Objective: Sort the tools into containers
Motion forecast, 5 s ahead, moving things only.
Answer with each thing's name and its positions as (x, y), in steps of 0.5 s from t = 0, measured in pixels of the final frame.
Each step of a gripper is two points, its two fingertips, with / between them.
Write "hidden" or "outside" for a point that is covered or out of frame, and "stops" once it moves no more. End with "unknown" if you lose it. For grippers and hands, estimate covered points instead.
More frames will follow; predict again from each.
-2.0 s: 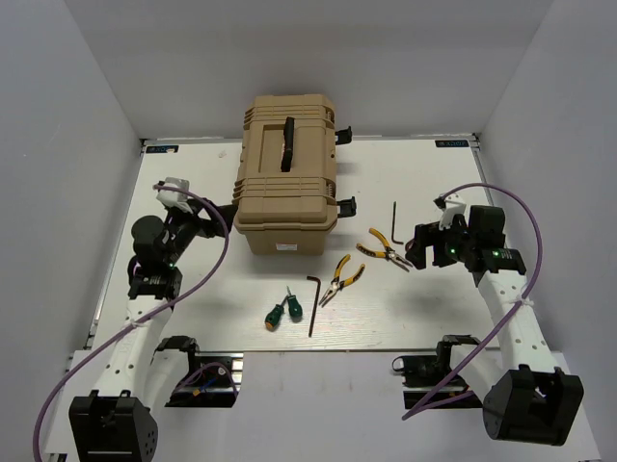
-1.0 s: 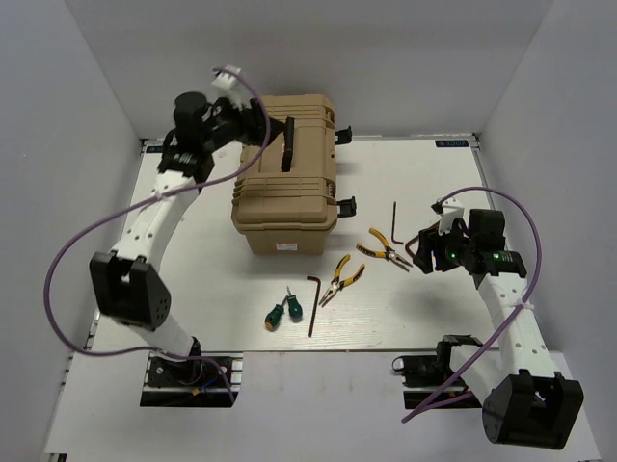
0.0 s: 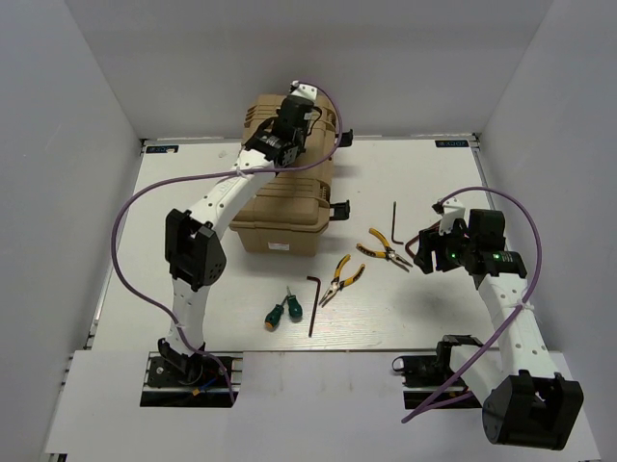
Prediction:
tan toolbox: (284, 175) (277, 182) (261, 187) (255, 187) (253, 188) (252, 188) (253, 188) (260, 189) (267, 189) stops
robot's left gripper: (286, 136)/(293, 138) (273, 140)/(280, 140) (231, 142)/(238, 140) (233, 147)/(239, 145) (230, 149)/(237, 147) (204, 148)/(210, 145) (171, 162)/(178, 158) (150, 176)/(172, 159) (128, 181)/(154, 159) (176, 221)/(179, 219) (183, 249)/(200, 240)
robot's right gripper: (415, 260)/(436, 253) (415, 260)/(435, 253) (370, 222)/(380, 220) (318, 224)/(329, 224) (317, 226)/(317, 226) (321, 220)/(325, 221) (344, 208)/(347, 209) (355, 208)/(358, 209) (358, 212)/(371, 214) (375, 209)/(379, 202) (336, 253)/(331, 229)

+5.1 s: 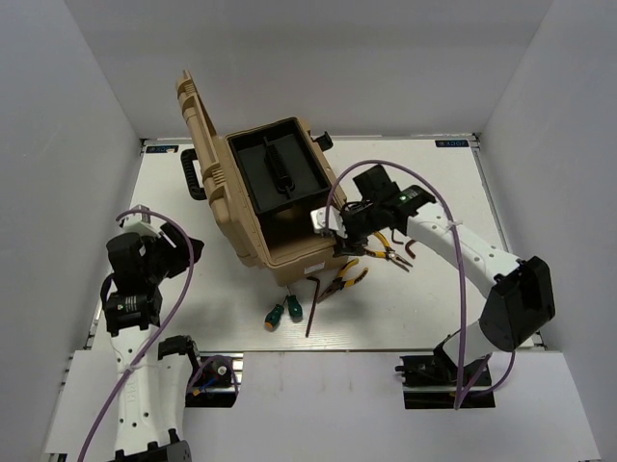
tan toolbox: (269, 190) (261, 187) (247, 175) (241, 169) stops
robot's left gripper: (184, 251)/(201, 242) (172, 265)/(187, 254) (175, 270)/(190, 258) (177, 270)/(188, 261) (203, 265)/(216, 260) (239, 266)/(245, 269) (248, 249)/(255, 258) (290, 259)/(301, 271) (274, 298)/(291, 312) (267, 311)/(282, 322) (269, 315)/(280, 322)
robot's right gripper: (333, 255)/(327, 235) (324, 257)/(322, 251) (290, 248)/(290, 243) (279, 244)/(280, 238) (281, 235)/(286, 219) (347, 194)/(351, 189) (379, 221)/(392, 210) (393, 240)/(408, 233) (395, 245)/(410, 241) stops

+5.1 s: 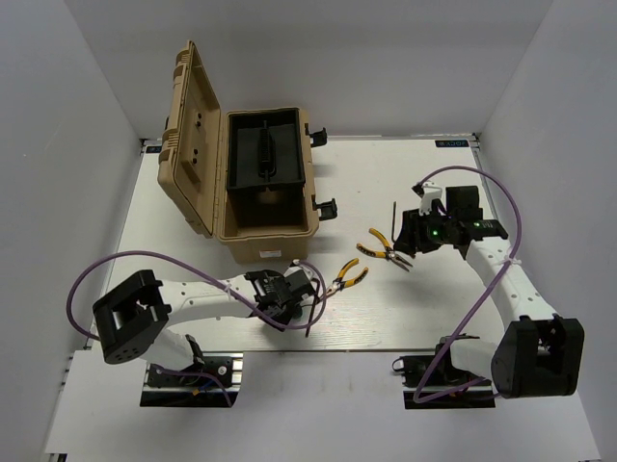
robot's left gripper: (269, 315)/(280, 322) (292, 268)/(304, 276) (274, 168)/(287, 170) (243, 143)/(256, 144) (241, 149)/(256, 150) (290, 222)/(295, 225) (281, 296)/(297, 304) (287, 300)/(310, 307) (283, 308)/(297, 311) (305, 303)/(317, 308) (294, 169)/(308, 172)
robot's right gripper: (395, 246)/(408, 243) (393, 247)/(393, 247) (385, 251)/(385, 251) (382, 253)/(389, 249) (383, 252)/(392, 247) (391, 249)/(391, 249) (388, 251)/(394, 248) (388, 251)/(395, 248) (388, 251)/(395, 248) (392, 249)/(394, 248) (399, 246)/(399, 246)

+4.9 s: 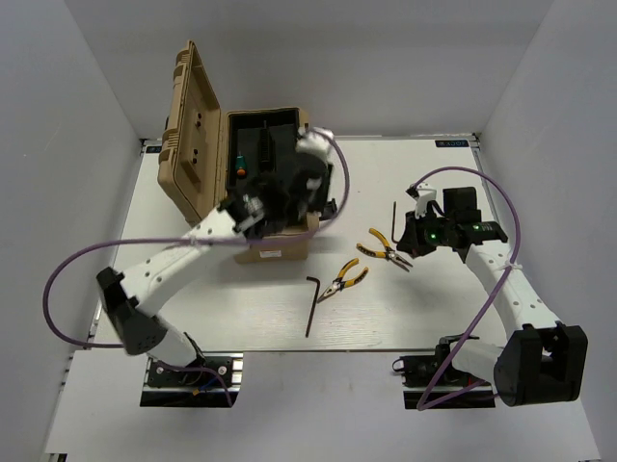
large brown hex key: (424, 237) (424, 237) (424, 237) (424, 237) (423, 236) (420, 232) (417, 229) (416, 228) (396, 197) (352, 152) (290, 143)
robot's left gripper: (310, 188)/(324, 192) (240, 153)/(252, 153) (233, 150)/(256, 150) (276, 164)/(277, 164) (290, 257)/(304, 267) (294, 276)/(309, 287) (291, 292)/(307, 303) (301, 302)/(317, 313) (313, 307)/(319, 310) stops
robot's right gripper: (398, 246)/(398, 246) (400, 247)/(400, 247) (404, 249)/(413, 246) (414, 226)/(420, 226) (421, 232)/(431, 234) (416, 231)/(426, 233) (420, 232)/(420, 232) (415, 235)/(416, 235) (407, 214)/(407, 214) (336, 146)/(336, 146) (290, 144)/(290, 144)

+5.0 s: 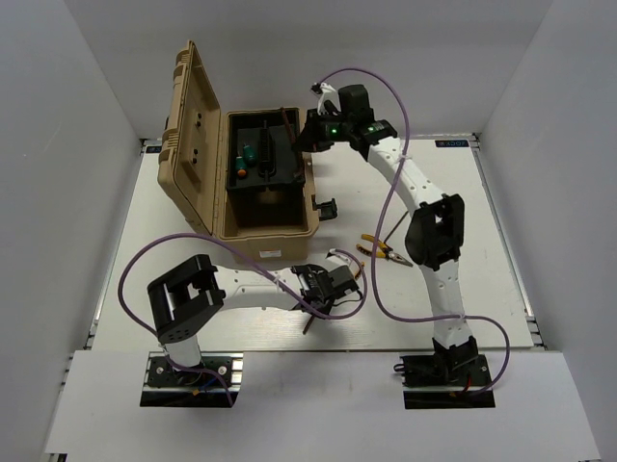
medium brown hex key: (317, 305) (317, 306) (317, 306) (317, 303) (315, 288) hidden hidden hidden (277, 151) stops
robot's left gripper: (316, 308)/(321, 311) (316, 310)/(323, 313) (316, 311)/(322, 314) (316, 313)/(317, 313) (329, 277)/(330, 277) (299, 168)/(300, 168) (279, 143)/(283, 144) (270, 139)/(289, 142) (264, 192)/(286, 204) (253, 231)/(274, 244) (247, 244)/(267, 257)
robot's right gripper: (293, 147)/(293, 146) (276, 145)/(281, 144) (310, 143)/(318, 140) (420, 202)/(433, 203) (417, 233)/(435, 236) (418, 238)/(418, 238) (411, 241)/(419, 242) (393, 218)/(403, 220) (391, 226)/(400, 228) (389, 229)/(396, 230) (389, 229)/(389, 229)

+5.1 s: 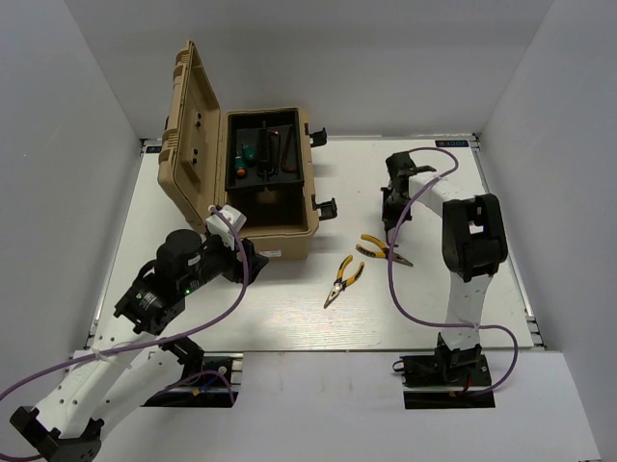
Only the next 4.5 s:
thin dark hex key: (389, 227) (369, 152) (308, 125) (275, 140) (281, 158) (281, 158) (281, 158) (281, 158) (281, 158) hidden
yellow-handled long-nose pliers: (343, 279) (343, 279) (343, 279) (343, 279) (343, 279) (343, 279) (343, 279) (343, 274) (342, 223) (293, 189)
robot's left gripper: (247, 244)/(267, 257) (251, 248)/(271, 262) (254, 250)/(274, 264) (262, 253)/(281, 269) (306, 266)/(322, 287) (340, 275)/(342, 277) (340, 263)/(351, 271) (346, 265)/(347, 266) (348, 208)/(349, 209) (277, 160)/(278, 160)
robot's right gripper: (387, 228)/(387, 228) (368, 158)/(368, 158) (301, 114)/(301, 114) (275, 148)/(278, 147) (314, 128)/(314, 128) (406, 239)/(413, 237) (403, 248)/(404, 248) (397, 248)/(409, 246) (406, 248)/(406, 248) (390, 238)/(398, 236)

